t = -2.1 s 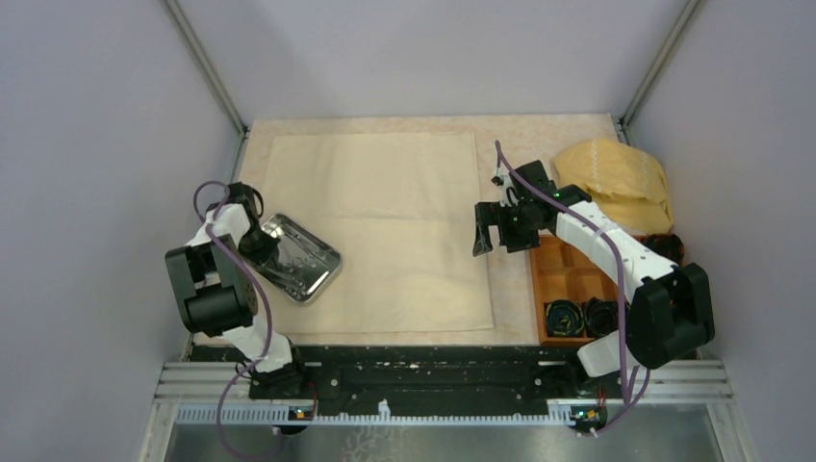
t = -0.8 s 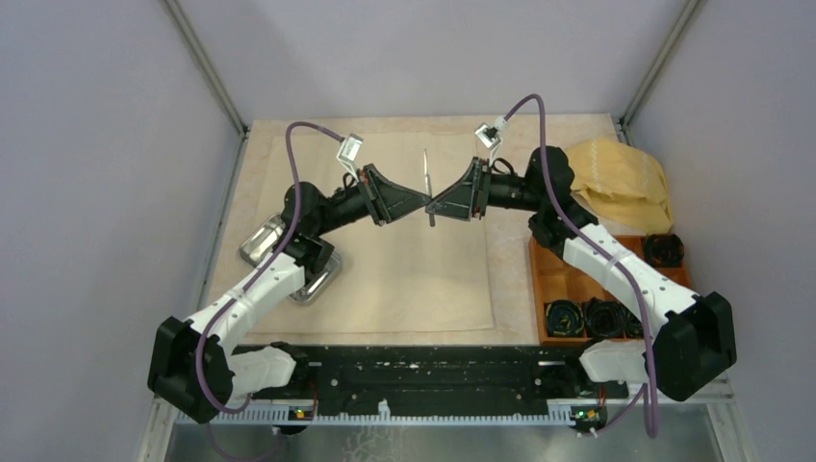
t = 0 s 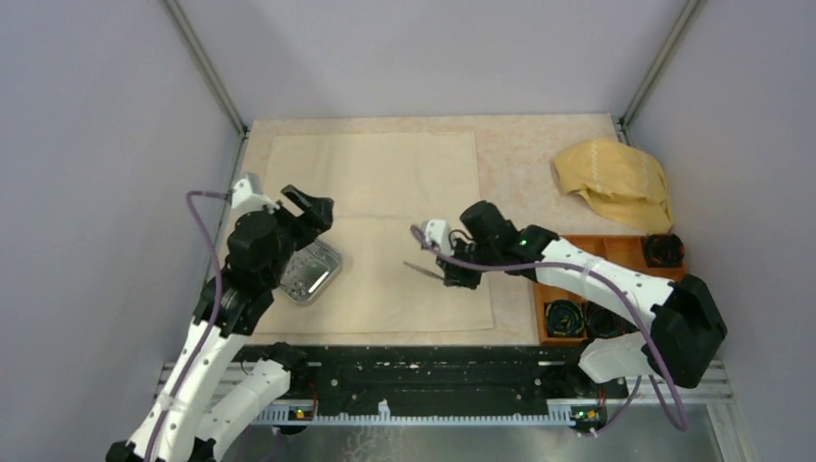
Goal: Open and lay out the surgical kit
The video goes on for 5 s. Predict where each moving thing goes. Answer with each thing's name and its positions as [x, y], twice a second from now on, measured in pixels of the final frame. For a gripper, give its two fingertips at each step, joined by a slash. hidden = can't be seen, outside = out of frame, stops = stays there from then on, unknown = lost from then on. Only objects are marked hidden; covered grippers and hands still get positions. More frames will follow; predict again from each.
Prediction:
long steel tweezers: [431, 272] [436, 307] stops
robot's left gripper: [304, 217]/[330, 200] [288, 229]/[316, 210] [290, 229]/[318, 210] [298, 228]/[327, 211] [299, 228]/[330, 212] [275, 273]/[302, 250] [268, 259]/[284, 246] [274, 240]/[287, 232] [284, 231]/[288, 228] stops
robot's right gripper: [445, 282]/[445, 281] [454, 318]/[454, 317] [451, 312]/[451, 311] [451, 313]/[451, 312] [450, 317]/[452, 299] [448, 278]/[463, 257] stops

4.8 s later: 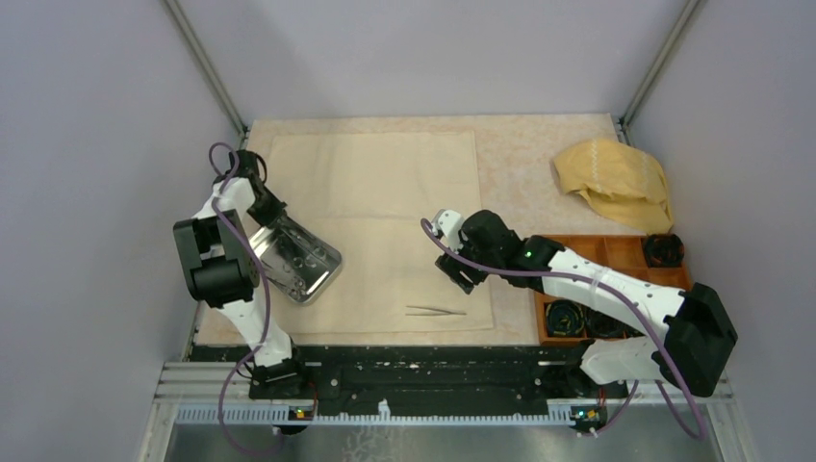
short steel tweezers: [298, 241] [298, 241] [298, 240] [329, 229] [380, 211] [393, 203] [400, 205] [402, 207] [406, 209] [410, 211] [407, 204]
robot's left gripper: [281, 225]/[284, 223] [279, 228]/[283, 224] [282, 229]/[282, 229] [281, 220]/[281, 220] [378, 187]/[378, 187] [393, 181]/[393, 181] [401, 182]/[401, 182] [403, 182]/[403, 182] [400, 178]/[403, 185] [404, 183]/[405, 185] [401, 177]/[401, 177]
robot's right gripper: [453, 277]/[467, 256] [453, 278]/[467, 256] [453, 278]/[468, 256] [450, 281]/[465, 258] [413, 242]/[428, 225] [401, 201]/[403, 192] [397, 198]/[397, 195] [398, 199]/[398, 199] [402, 201]/[402, 201] stops

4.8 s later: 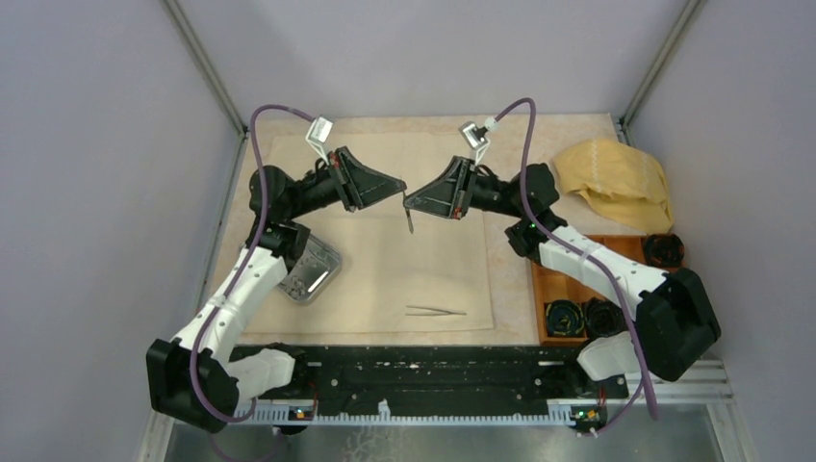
short steel tweezers: [408, 208] [404, 197] [418, 220] [431, 244] [442, 266] [442, 278] [442, 290] [442, 299] stops
robot's left gripper: [404, 182]/[404, 182] [400, 171]/[400, 171] [400, 172]/[400, 172] [375, 152]/[387, 155] [317, 159]/[343, 153] [323, 170]/[348, 163] [327, 170]/[351, 163] stops
robot's right gripper: [404, 200]/[403, 199] [404, 208]/[403, 207] [405, 210]/[405, 210] [421, 226]/[421, 225] [460, 279]/[460, 278] [460, 298]/[460, 297] [457, 302]/[457, 302] [456, 301]/[456, 300] [455, 300]/[455, 299] [455, 303]/[455, 301] [455, 303]/[456, 294]

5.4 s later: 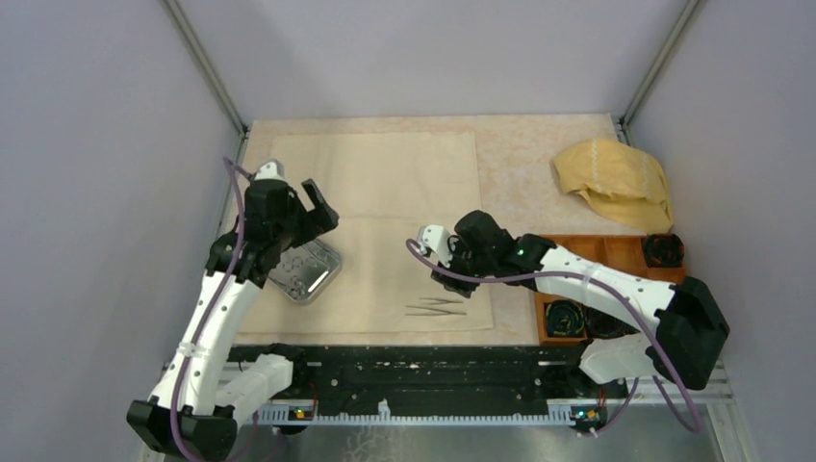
medium steel tweezers: hidden hidden [274, 262] [274, 262] [275, 260] [277, 258] [277, 258] [274, 258] [272, 249] [323, 208] [385, 190]
robot's left gripper: [303, 230]/[335, 214] [278, 284]/[302, 258] [283, 279]/[307, 255] [290, 283]/[311, 257] [294, 250]/[314, 231] [272, 257]/[282, 246] [265, 264]/[274, 253] [265, 264]/[270, 258] [269, 249]/[269, 249] [317, 203]/[317, 203] [404, 173]/[404, 173]
robot's right gripper: [446, 287]/[451, 269] [441, 282]/[450, 262] [445, 280]/[455, 260] [445, 279]/[454, 260] [444, 280]/[454, 260] [443, 282]/[452, 262] [448, 283]/[457, 262] [452, 281]/[462, 260] [451, 278]/[462, 256] [436, 265]/[450, 248] [423, 206]/[426, 197]

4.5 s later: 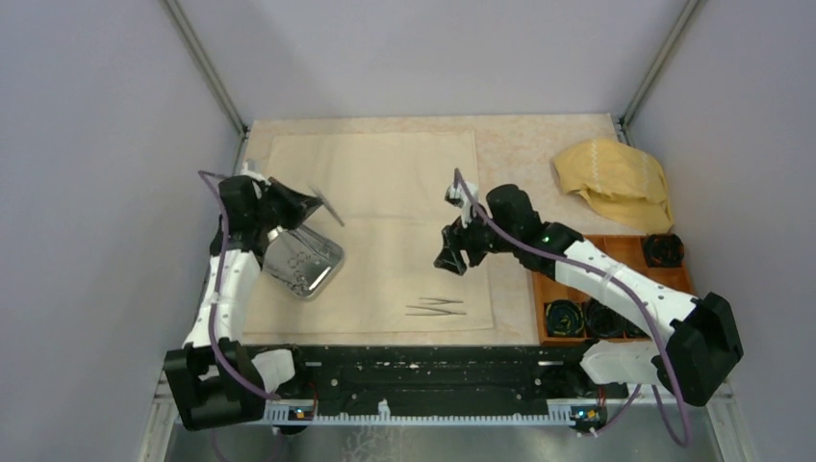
medium steel tweezers: [326, 205] [389, 189] [417, 182] [419, 180] [421, 181] [423, 189] [422, 240] [423, 279] [429, 285] [435, 290] [436, 292]
robot's left gripper: [323, 199]/[323, 199] [405, 173]/[405, 173] [416, 176]/[416, 176] [419, 174]/[419, 174] [419, 170]/[419, 173] [402, 159]/[403, 162] [355, 154]/[376, 153] [341, 171]/[365, 167] stops
robot's right gripper: [435, 262]/[449, 246] [423, 204]/[426, 195] [419, 189]/[419, 187] [418, 188]/[418, 187] [420, 187]/[420, 186] [425, 195]/[425, 194] [423, 243]/[423, 242] [435, 293]/[435, 292] stops

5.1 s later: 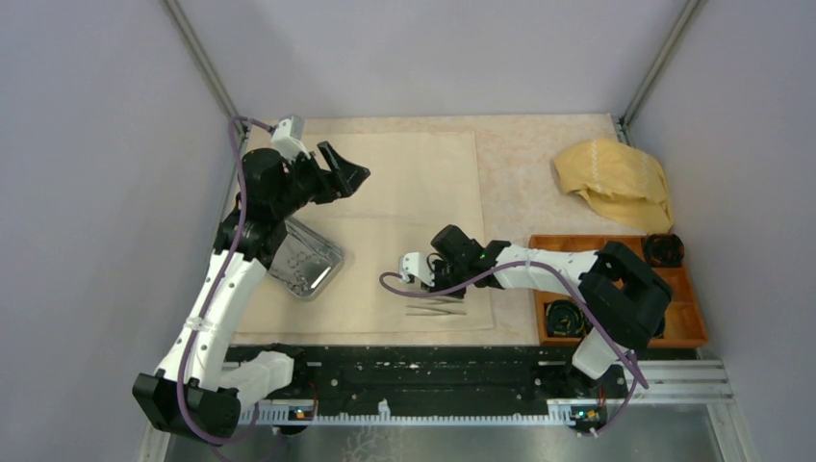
robot's left gripper: [344, 175]/[368, 170] [343, 175]/[367, 170] [343, 176]/[366, 170] [342, 176]/[366, 170] [299, 231]/[328, 214] [292, 274]/[315, 250] [296, 287]/[316, 262] [299, 260]/[321, 239] [280, 248]/[296, 233] [261, 253]/[272, 244] [256, 256]/[267, 247]
robot's right gripper: [439, 292]/[439, 291] [440, 293]/[440, 292] [440, 294]/[440, 290] [441, 293]/[442, 282] [442, 258]/[451, 237] [438, 253]/[452, 233] [442, 256]/[457, 233] stops

